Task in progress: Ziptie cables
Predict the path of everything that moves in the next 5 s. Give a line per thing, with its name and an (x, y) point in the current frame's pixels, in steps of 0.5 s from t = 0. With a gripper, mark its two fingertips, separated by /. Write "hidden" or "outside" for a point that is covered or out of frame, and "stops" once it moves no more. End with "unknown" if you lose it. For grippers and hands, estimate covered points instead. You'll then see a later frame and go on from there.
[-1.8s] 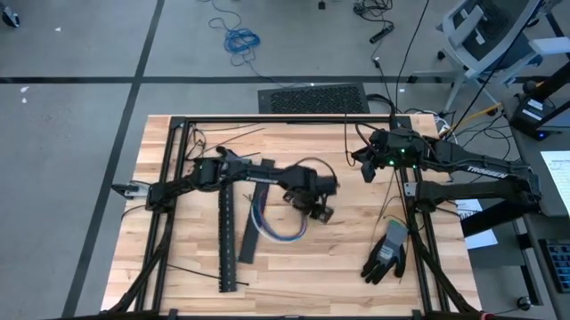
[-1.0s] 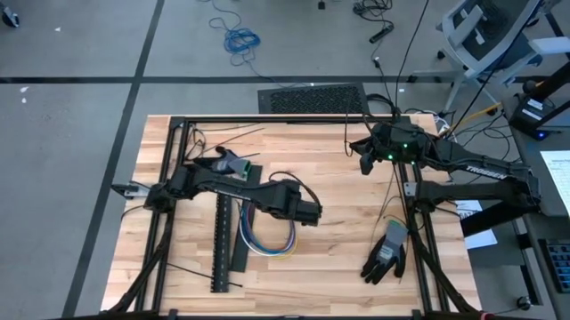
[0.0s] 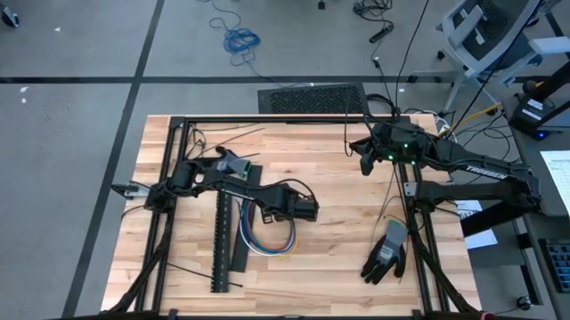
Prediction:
multicolored cable bundle: (265, 233) (265, 233) (265, 233) (263, 228) (259, 207) (256, 187) (260, 187) (262, 187) (265, 186) (270, 185) (273, 185)
black zip tie: (346, 132) (345, 134) (344, 134) (340, 136) (322, 148) (305, 161) (300, 163) (297, 166) (297, 167) (305, 167) (311, 167)
flat black duct cover: (247, 218) (247, 218) (246, 218) (247, 213) (253, 191) (259, 168) (261, 167) (262, 167) (262, 167) stops
slotted black cable duct: (222, 235) (222, 235) (221, 235) (219, 234) (212, 229) (205, 225) stops
black zip tie: (200, 275) (200, 275) (200, 275) (197, 273) (186, 266) (175, 259) stops
robot's left gripper: (288, 212)/(298, 210) (283, 217)/(292, 213) (286, 216)/(292, 213) (292, 218)/(292, 219) (268, 192)/(268, 194) (279, 186)/(279, 188) (286, 184)/(286, 185) (289, 186)/(289, 188) (292, 182)/(292, 184) (298, 183)/(298, 184) (303, 183)/(303, 185)
robot's right gripper: (350, 145)/(350, 145) (349, 147)/(349, 147) (349, 148)/(349, 148) (347, 145)/(347, 145) (336, 171)/(336, 171) (310, 175)/(310, 175) (302, 184)/(302, 184) stops

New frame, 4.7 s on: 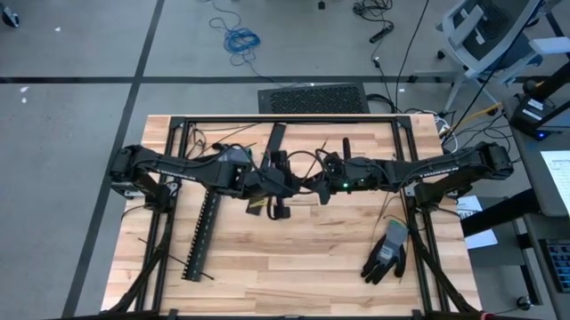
black zip tie: (311, 166) (311, 167) (312, 168) (310, 171) (303, 178) (294, 184) (296, 184) (297, 180) (299, 179) stops
robot's left gripper: (304, 182)/(304, 184) (303, 183)/(303, 185) (303, 183)/(303, 185) (303, 182)/(303, 184) (301, 178)/(301, 180) (294, 171)/(294, 173) (294, 169)/(294, 170) (298, 165)/(298, 167) (301, 161)/(302, 163) stops
robot's right gripper: (301, 182)/(301, 182) (301, 185)/(302, 185) (300, 188)/(303, 185) (301, 188)/(304, 185) (301, 189)/(304, 185) (302, 183)/(304, 179) (307, 180)/(310, 173) (300, 176)/(302, 168) (299, 174)/(301, 166) (299, 170)/(301, 162) (299, 169)/(301, 162)

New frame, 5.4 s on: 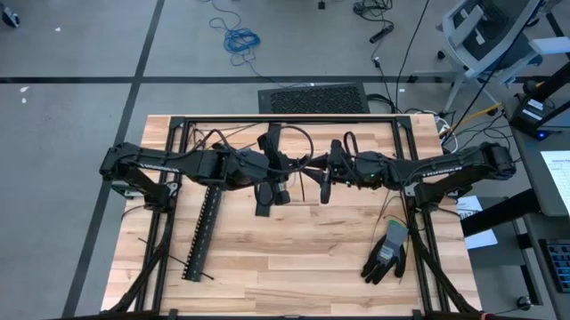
multicolored cable bundle: (273, 175) (272, 171) (273, 169) (275, 170) (275, 170) (275, 170) (265, 187) (255, 203) (254, 216) (268, 222) (282, 228)
black zip tie: (300, 177) (298, 172) (299, 171) (302, 173) (300, 171) (304, 172) (291, 183) (278, 195) (280, 202) (303, 201) (326, 201)
robot's left gripper: (300, 161)/(301, 162) (295, 158)/(295, 159) (297, 156)/(298, 158) (303, 160)/(304, 162) (302, 159)/(302, 160) (293, 159)/(296, 170) (256, 153)/(260, 166) (241, 139)/(246, 153) (224, 126)/(232, 139) (248, 144)/(252, 157) (284, 161)/(286, 174)
robot's right gripper: (300, 167)/(302, 163) (309, 157)/(313, 147) (302, 160)/(306, 149) (301, 156)/(305, 149) (303, 154)/(303, 153) (303, 156)/(303, 155) (319, 179)/(319, 178) (272, 172)/(272, 171) (293, 183)/(294, 182) (309, 192)/(312, 188) (325, 177)/(336, 165)

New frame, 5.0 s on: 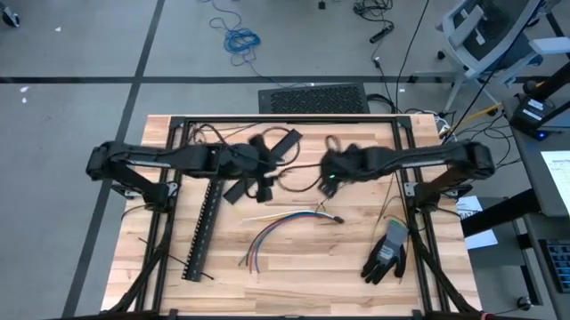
robot's left gripper: (284, 161)/(286, 174) (310, 197)/(314, 204) (310, 195)/(314, 202) (309, 192)/(314, 199) (309, 193)/(314, 200) (310, 195)/(315, 203) (309, 187)/(314, 194) (331, 199)/(336, 200) (335, 196)/(340, 200) (336, 189)/(341, 195) (326, 189)/(333, 196)
robot's right gripper: (325, 177)/(336, 165) (339, 195)/(348, 193) (336, 194)/(341, 199) (329, 196)/(335, 202) (329, 196)/(334, 201) (331, 197)/(334, 199) (342, 211)/(347, 211) (351, 200)/(355, 200) stops

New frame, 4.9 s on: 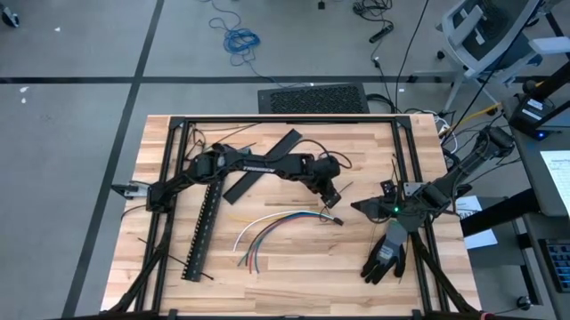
robot's left gripper: (327, 188)/(333, 195) (325, 197)/(332, 203) (334, 200)/(340, 205) (337, 202)/(339, 203) (340, 201)/(340, 201) (339, 196)/(339, 196) (335, 193)/(335, 193) (335, 187)/(335, 187) (331, 188)/(331, 188) (324, 198)/(326, 200) (322, 193)/(327, 201)
robot's right gripper: (352, 204)/(355, 204) (352, 203)/(354, 203) (352, 202)/(354, 202) (352, 202)/(354, 201) (352, 202)/(354, 202) (353, 221)/(354, 216) (348, 204)/(354, 201) (325, 204)/(330, 201) (327, 229)/(332, 223) (340, 235)/(344, 229) (360, 245)/(364, 239)

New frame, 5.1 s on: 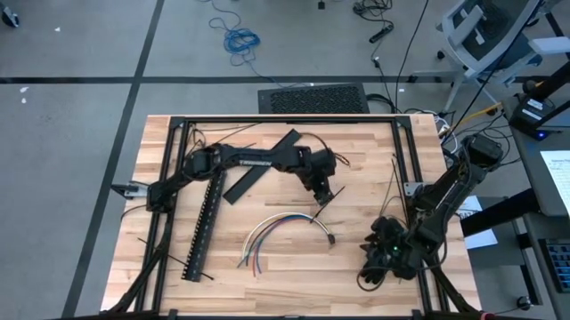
black zip tie: (325, 205) (325, 205) (325, 205) (327, 205) (329, 203) (331, 199) (331, 198) (331, 196) (328, 191) stops
robot's left gripper: (321, 192)/(326, 198) (320, 204)/(324, 208) (326, 204)/(330, 207) (328, 206)/(328, 206) (329, 205)/(329, 205) (331, 203)/(331, 203) (331, 199)/(331, 199) (330, 193)/(330, 193) (340, 169)/(340, 169) (336, 176)/(336, 176) (312, 174)/(313, 175)
robot's right gripper: (361, 246)/(365, 240) (360, 247)/(364, 241) (358, 248)/(363, 243) (355, 245)/(360, 240) (332, 204)/(337, 204) (323, 203)/(329, 205) (324, 200)/(324, 200) (318, 203)/(318, 203) (314, 210)/(314, 210) stops

